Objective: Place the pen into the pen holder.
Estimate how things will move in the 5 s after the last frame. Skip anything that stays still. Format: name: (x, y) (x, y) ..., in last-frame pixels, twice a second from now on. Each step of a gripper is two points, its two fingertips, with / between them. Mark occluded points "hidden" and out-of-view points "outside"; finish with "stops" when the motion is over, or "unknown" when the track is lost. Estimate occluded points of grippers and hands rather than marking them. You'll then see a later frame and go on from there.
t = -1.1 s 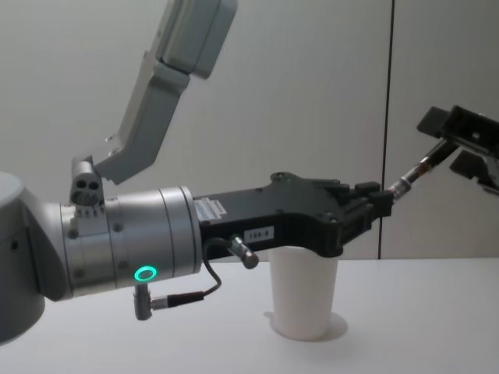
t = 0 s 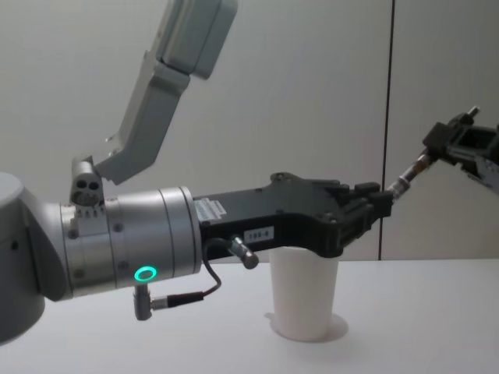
black and silver pen: (410, 175) (412, 180) (416, 183) (429, 174) (432, 158) (425, 142) (408, 134) (384, 134) (365, 137) (349, 140) (338, 140)
left gripper: (387, 203)/(374, 192) (397, 208)/(370, 189) (412, 216)/(360, 183) (417, 221)/(354, 180) stops
right gripper: (431, 135)/(439, 143) (431, 134)/(439, 143) (432, 134)/(440, 142) (440, 127)/(448, 133) (439, 115)/(448, 119) (429, 102)/(438, 105) (410, 97)/(418, 100) (387, 99)/(395, 102) (368, 104)/(376, 106) (351, 108)/(360, 110) (340, 109)/(349, 110)

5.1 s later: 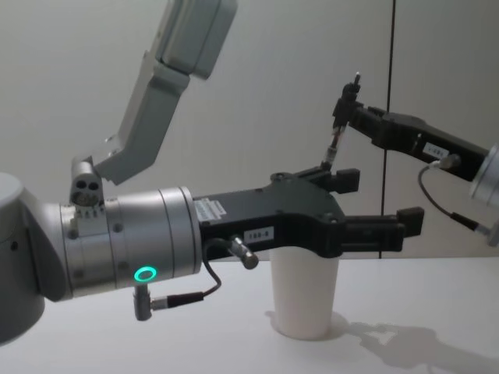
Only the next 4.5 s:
black and silver pen: (336, 140) (330, 145) (333, 170) (336, 196) hidden hidden hidden hidden hidden hidden
right gripper: (338, 109)/(347, 110) (333, 115)/(342, 115) (334, 126)/(345, 126) (335, 136)/(348, 136) (326, 142)/(350, 140) (322, 142)/(357, 140) (341, 139)/(379, 136) (361, 137)/(400, 133) (370, 136)/(409, 132) (377, 136)/(416, 131)

